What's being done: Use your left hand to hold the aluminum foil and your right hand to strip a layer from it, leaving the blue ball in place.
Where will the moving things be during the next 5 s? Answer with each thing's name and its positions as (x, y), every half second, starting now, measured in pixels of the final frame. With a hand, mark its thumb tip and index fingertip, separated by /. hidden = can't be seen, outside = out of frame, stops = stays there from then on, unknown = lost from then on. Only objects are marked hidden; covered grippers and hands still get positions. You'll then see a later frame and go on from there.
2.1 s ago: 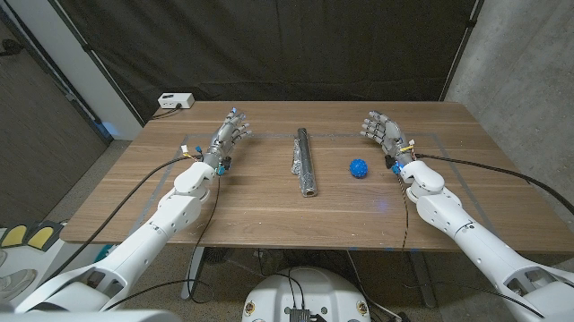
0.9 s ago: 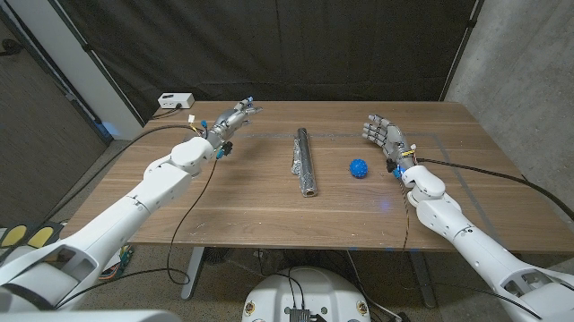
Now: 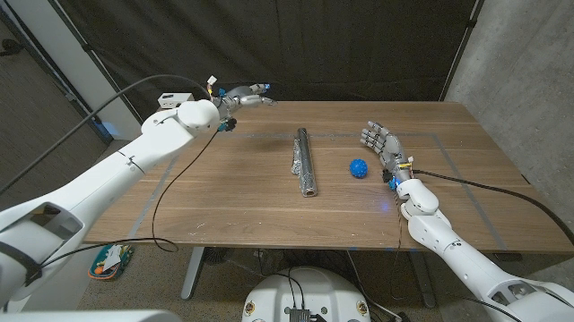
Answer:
left robot hand: (275, 103)/(269, 86) (283, 105)/(280, 85) (285, 111)/(291, 87) (286, 114)/(299, 93) (291, 118)/(309, 99) (300, 130)/(319, 116) (299, 140)/(320, 131) (297, 145)/(319, 139) (296, 151)/(317, 145) (296, 157)/(316, 149) (296, 163)/(316, 155)

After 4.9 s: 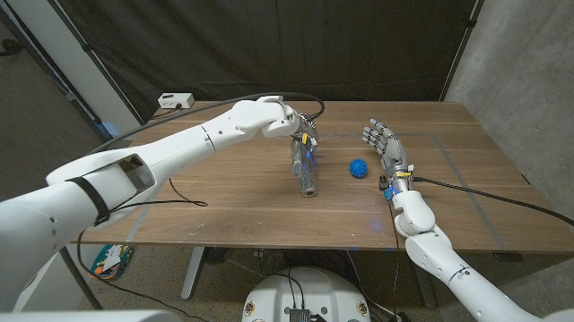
aluminum foil roll: (305, 163) (305, 163) (305, 163) (306, 163) (307, 163) (307, 163) (308, 160) (306, 156) (308, 154) (311, 152) (315, 140)
left robot hand: (296, 162)/(316, 154) (296, 168)/(316, 160) (295, 170)/(317, 163) (297, 170)/(319, 161) (299, 169)/(321, 160) (299, 167)/(321, 159) (303, 166)/(320, 154) (302, 159)/(316, 148) (304, 157)/(316, 147) (308, 156)/(317, 144) (313, 144)/(320, 131)
right robot hand: (371, 120)/(365, 128) (370, 120)/(364, 128) (370, 119)/(363, 128) (368, 117)/(362, 126) (367, 115)/(361, 123) (365, 112)/(361, 122) (364, 112)/(359, 121) (362, 110)/(358, 120) (362, 109)/(357, 119) (362, 108)/(358, 118) (368, 107)/(362, 117)

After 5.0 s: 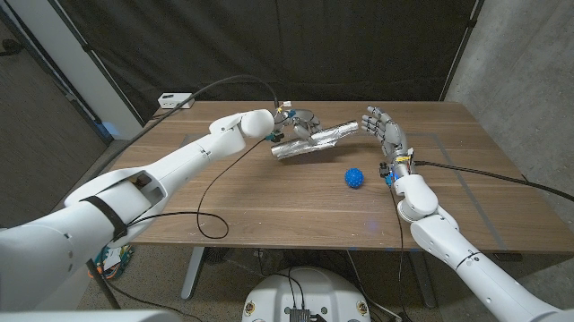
aluminum foil roll: (315, 140) (317, 130) (317, 118) (316, 105) (314, 99) (316, 99) (321, 99) (328, 99) (334, 99) stops
blue spiky ball: (353, 177) (344, 171) (343, 169) (345, 171) (341, 170) (341, 171) hidden hidden hidden hidden hidden
left robot hand: (313, 144)/(320, 131) (316, 133)/(320, 120) (316, 121)/(317, 110) (315, 108)/(312, 98) (313, 103)/(308, 94) (314, 102)/(309, 94) (319, 102)/(314, 95) (325, 103)/(320, 95) (331, 104)/(326, 96) stops
right robot hand: (368, 107)/(362, 117) (371, 107)/(365, 116) (370, 105)/(364, 114) (367, 102)/(361, 113) (355, 99)/(358, 106) (347, 96)/(359, 97) (338, 93)/(355, 88) (328, 90)/(349, 79) (318, 87)/(343, 70) stops

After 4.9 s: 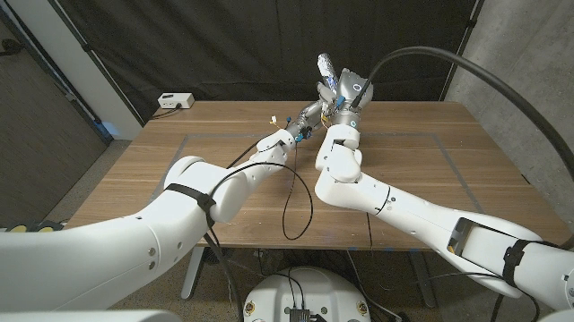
right robot hand: (318, 84)/(343, 72) (322, 87)/(343, 73) (326, 89)/(343, 74) (328, 89)/(342, 74) (330, 89)/(341, 74) (333, 86)/(342, 73) (335, 83)/(344, 71) (335, 81)/(344, 68) (337, 75)/(346, 62) (340, 66)/(348, 53) (343, 57)/(350, 44)

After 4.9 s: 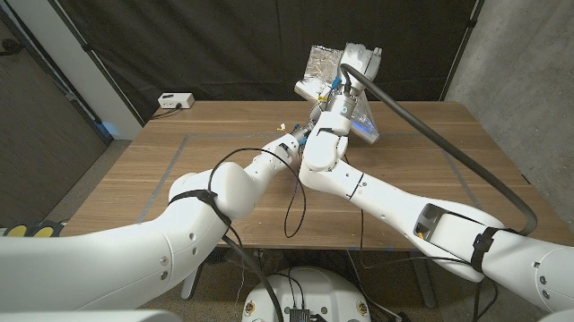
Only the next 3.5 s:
aluminum foil roll: (339, 98) (339, 96) (340, 93) (340, 93) (345, 99) (370, 123) (367, 133) (358, 134)
blue spiky ball: hidden hidden hidden (341, 171) (341, 171) (357, 179) (354, 181) (352, 181)
left robot hand: (335, 112)/(334, 100) (334, 112)/(333, 100) (334, 112)/(333, 100) (334, 112)/(333, 100) (332, 110)/(335, 101) (328, 96)/(341, 106) (330, 89)/(341, 106) (321, 91)/(335, 104)
right robot hand: (343, 59)/(350, 46) (343, 51)/(350, 37) (346, 43)/(353, 29) (349, 37)/(357, 22) (354, 33)/(365, 16) (347, 22)/(377, 0) (339, 26)/(372, 13) (331, 7)/(368, 0)

